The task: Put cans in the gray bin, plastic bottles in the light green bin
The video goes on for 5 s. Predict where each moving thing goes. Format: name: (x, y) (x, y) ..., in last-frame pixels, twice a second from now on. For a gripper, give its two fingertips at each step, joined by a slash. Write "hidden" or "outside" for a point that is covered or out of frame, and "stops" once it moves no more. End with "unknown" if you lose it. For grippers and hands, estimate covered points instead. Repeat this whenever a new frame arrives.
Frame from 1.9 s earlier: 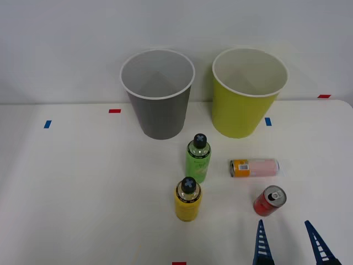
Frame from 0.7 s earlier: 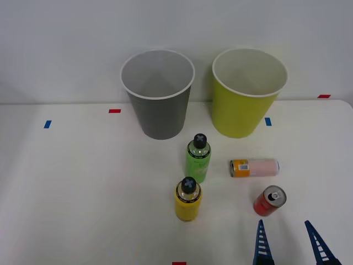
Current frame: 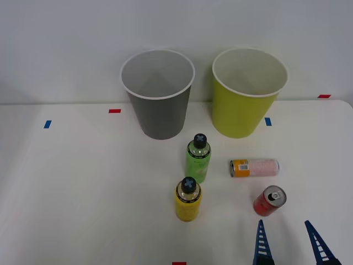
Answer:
robot's right gripper: (263, 223)/(306, 224) (263, 223)/(306, 224) (263, 223)/(306, 224) (263, 223)/(306, 224) (263, 223)/(306, 224) (263, 223)/(305, 224) (260, 225)/(302, 225) (257, 223)/(303, 221) (268, 216)/(316, 218) (261, 211)/(306, 213) (259, 204)/(302, 207)

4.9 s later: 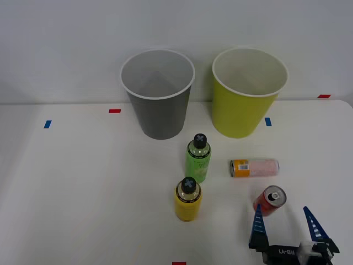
red soda can: (270, 200) (270, 200) (270, 200) (270, 200) (270, 200) (271, 201) (273, 202) (275, 183) (274, 151) (258, 104) (228, 67)
robot's right gripper: (261, 206)/(304, 209) (255, 196)/(295, 199) (250, 192)/(289, 193) (251, 189)/(290, 190) (251, 189)/(290, 189) (263, 188)/(275, 188) (268, 189)/(269, 189) (280, 172)/(282, 172) (275, 133)/(276, 133) (261, 82)/(262, 82) (227, 51)/(228, 51)

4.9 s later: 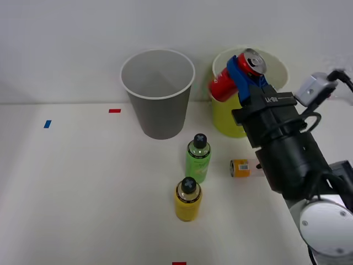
red soda can: (237, 75) (204, 46) (173, 38) hidden hidden hidden hidden hidden hidden hidden hidden
robot's right gripper: (237, 55)/(238, 55) (202, 25)/(203, 25) (168, 22)/(169, 21) (157, 23)/(158, 23) (145, 33)/(167, 29) (139, 29)/(170, 26) (149, 16)/(180, 16) (193, 28)/(224, 31) (247, 81)/(281, 81) (283, 131)/(320, 133) (280, 159)/(314, 167)

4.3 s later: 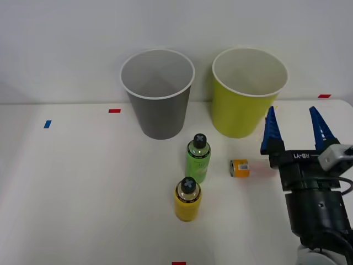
robot's right gripper: (272, 107)/(309, 108) (286, 150)/(321, 157) (278, 173)/(313, 178) (276, 189)/(307, 195) (275, 214)/(303, 218) (264, 234)/(293, 235) (264, 238)/(295, 236) (272, 233)/(307, 235) stops

